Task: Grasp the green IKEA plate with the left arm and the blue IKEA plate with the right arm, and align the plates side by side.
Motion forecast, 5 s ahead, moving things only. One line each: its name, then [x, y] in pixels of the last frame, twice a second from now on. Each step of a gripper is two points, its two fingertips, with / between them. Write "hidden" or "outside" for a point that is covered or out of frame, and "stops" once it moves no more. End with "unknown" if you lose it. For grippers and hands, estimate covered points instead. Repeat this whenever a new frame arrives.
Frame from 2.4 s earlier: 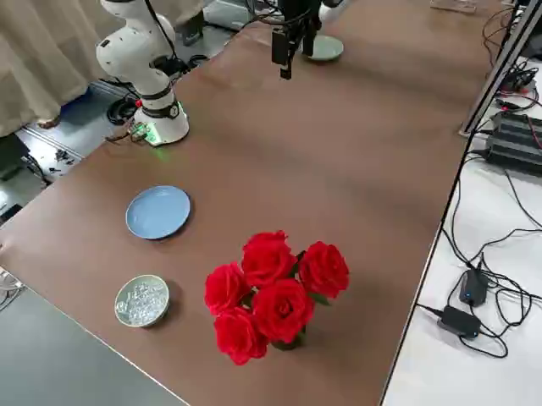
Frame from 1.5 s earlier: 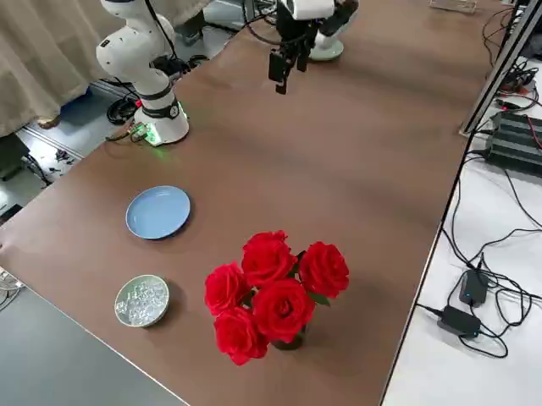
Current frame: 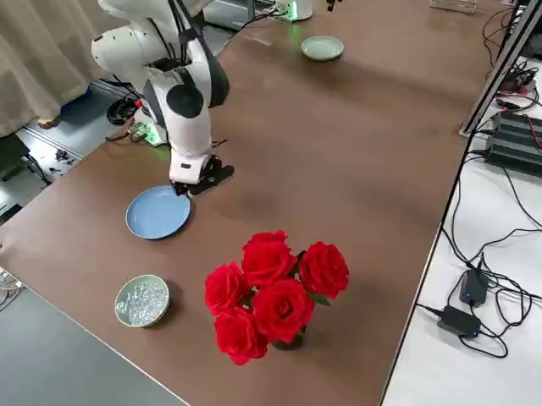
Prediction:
blue plate: [158, 212] [158, 212] [158, 212] [160, 212] [165, 212] [170, 212] [176, 212] [182, 210] [192, 204] [201, 198] [211, 193]
green plate: [322, 48] [322, 48] [322, 48] [325, 49] [333, 52] [341, 55] [353, 60] [366, 66] [370, 67] [374, 69] [378, 71]
left gripper: [179, 195]/[193, 178] [171, 211]/[185, 195] [168, 222]/[180, 208] [174, 221]/[182, 211] [182, 219]/[188, 211] [191, 217]/[195, 211] [198, 214]/[201, 210] [204, 211]/[208, 208] [214, 206]/[217, 203] [224, 201]/[227, 198] [233, 196]/[236, 193]
right gripper: [329, 11]/[340, 2] [323, 33]/[332, 24] [318, 50]/[325, 42] [324, 57]/[327, 50] [336, 61]/[340, 56] [349, 65]/[352, 61] [365, 70]/[367, 67] [379, 75]/[381, 72] [381, 77]/[382, 74] [383, 80]/[384, 77] [384, 83]/[385, 79]

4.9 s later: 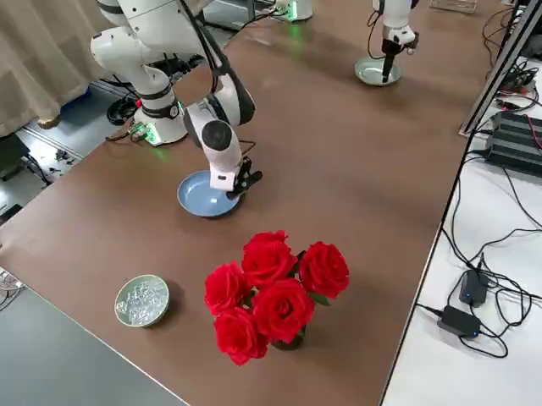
blue plate: [209, 194] [220, 188] [231, 182] [243, 175] [255, 167] [263, 160] [271, 153] [280, 148] [285, 147] stops
green plate: [378, 71] [379, 73] [380, 75] [380, 78] [380, 80] [373, 83] [365, 85] [360, 87] stops
left gripper: [231, 197]/[235, 194] [240, 192]/[243, 188] [250, 185]/[253, 181] [261, 177]/[265, 174] [273, 169]/[276, 166] [281, 164]/[285, 161] [290, 159]/[293, 156] [298, 153]/[301, 150] [302, 150]/[305, 147] stops
right gripper: [384, 82]/[385, 79] [384, 84]/[385, 81] [381, 87]/[382, 83] [376, 89]/[377, 85] [371, 90]/[372, 87] [359, 90]/[360, 87] [347, 90]/[348, 87] [341, 89]/[342, 86] [336, 89]/[340, 85] [331, 90]/[337, 83] [325, 90]/[334, 82]

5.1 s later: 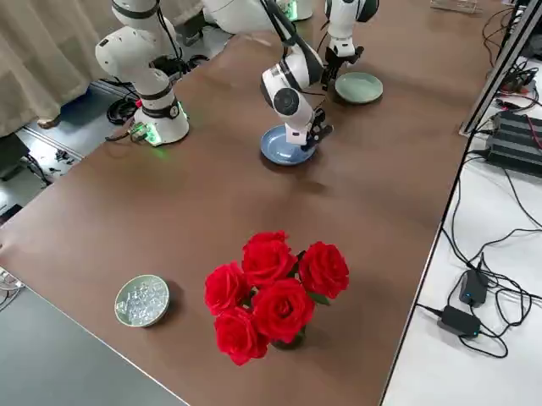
blue plate: [288, 145] [289, 144] [295, 142] [301, 139] [303, 137] [305, 136] [307, 134] [310, 132] [313, 131] [318, 133] [321, 133]
left gripper: [305, 150]/[308, 146] [306, 149]/[310, 146] [311, 147]/[315, 144] [316, 145]/[320, 142] [318, 144]/[321, 141] [320, 143]/[323, 140] [322, 143]/[325, 139] [325, 142]/[328, 139] [328, 142]/[331, 138] [331, 139]/[334, 136] [333, 137]/[337, 134]
right gripper: [324, 90]/[334, 82] [329, 88]/[337, 79] [347, 66]/[354, 57] [365, 44]/[369, 35] outside outside outside outside outside outside outside

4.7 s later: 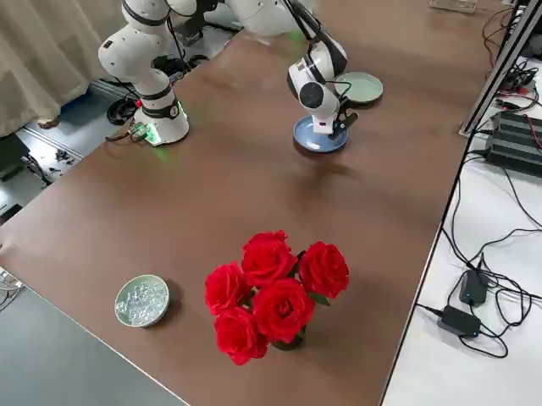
blue plate: [320, 134] [322, 132] [325, 130] [327, 128] [329, 126] [331, 124] [333, 122] [335, 120] stops
left gripper: [332, 138]/[335, 134] [334, 137]/[338, 133] [337, 135]/[340, 132] [339, 134]/[342, 131] [340, 133]/[344, 129] [342, 131]/[345, 128] [344, 128]/[347, 125] stops

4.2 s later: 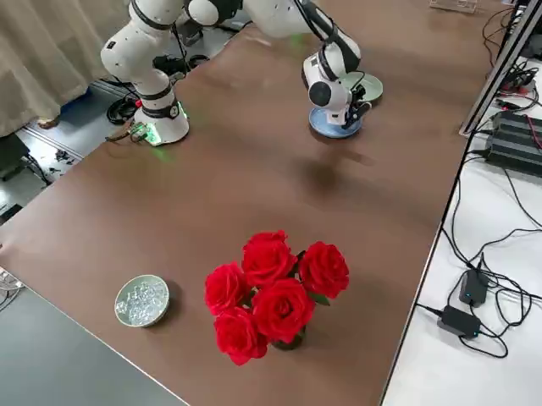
left gripper: [345, 128]/[348, 124] [346, 126]/[349, 123] [346, 125]/[350, 122] [347, 124]/[351, 120] [347, 124]/[351, 120] [347, 124]/[351, 120] [348, 124]/[351, 121] [348, 124]/[351, 121] [348, 124]/[352, 119] [348, 124]/[353, 118] [348, 124]/[355, 115]

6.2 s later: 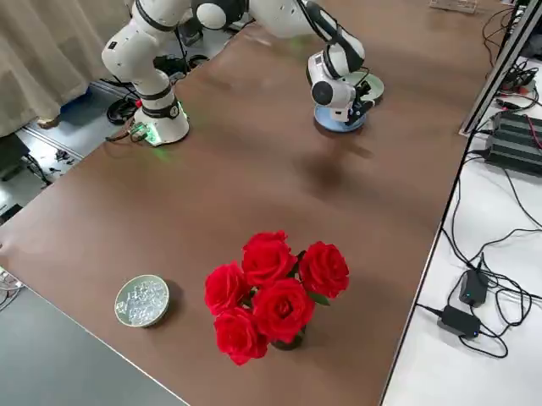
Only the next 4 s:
left gripper: [348, 124]/[356, 114] [350, 123]/[359, 111] [352, 116]/[364, 102] [341, 119]/[361, 102] [327, 124]/[355, 106] [312, 122]/[346, 102] [296, 88]/[324, 69] [283, 62]/[307, 42] [284, 62]/[307, 42]

